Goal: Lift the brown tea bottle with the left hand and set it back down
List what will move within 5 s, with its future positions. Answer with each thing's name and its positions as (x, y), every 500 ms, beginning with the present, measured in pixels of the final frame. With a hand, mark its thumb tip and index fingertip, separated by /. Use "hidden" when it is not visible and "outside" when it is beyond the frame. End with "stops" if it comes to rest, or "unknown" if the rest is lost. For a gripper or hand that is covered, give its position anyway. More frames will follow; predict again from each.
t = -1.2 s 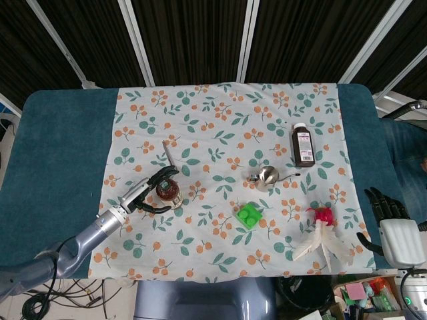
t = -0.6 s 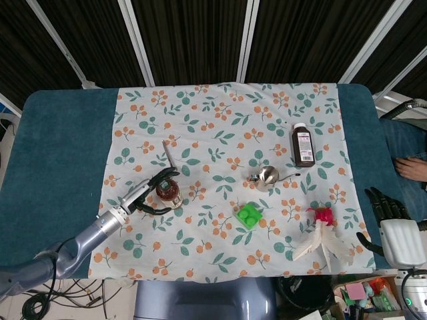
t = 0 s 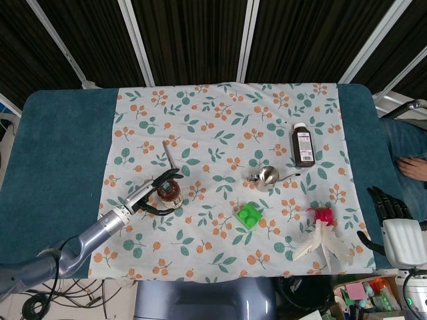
brown tea bottle: (171, 194) (171, 193) (173, 188) (177, 176) (171, 164) (185, 175) (185, 178) (180, 179) (167, 172) (183, 181) (187, 189)
left robot hand: (174, 209)/(183, 176) (175, 200)/(183, 186) (177, 196)/(185, 181) (180, 190)/(191, 169) (175, 180)/(189, 159) (189, 183)/(199, 168) (182, 178)/(199, 168) (184, 192)/(194, 172) (171, 186)/(186, 165) (183, 186)/(198, 170) (187, 194)/(201, 179)

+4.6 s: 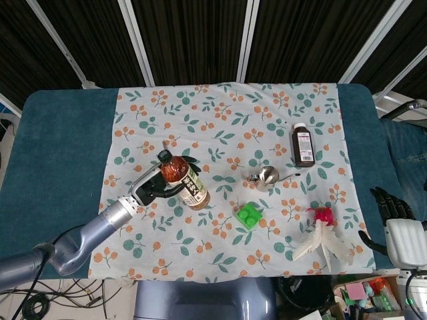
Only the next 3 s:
brown tea bottle: (185, 182) (187, 191) (187, 193) (186, 198) stops
left robot hand: (185, 185)/(199, 171) (188, 197)/(202, 181) (192, 203)/(202, 185) (191, 210)/(201, 185) (185, 215)/(193, 180) (161, 215)/(168, 171) (139, 212)/(146, 167)

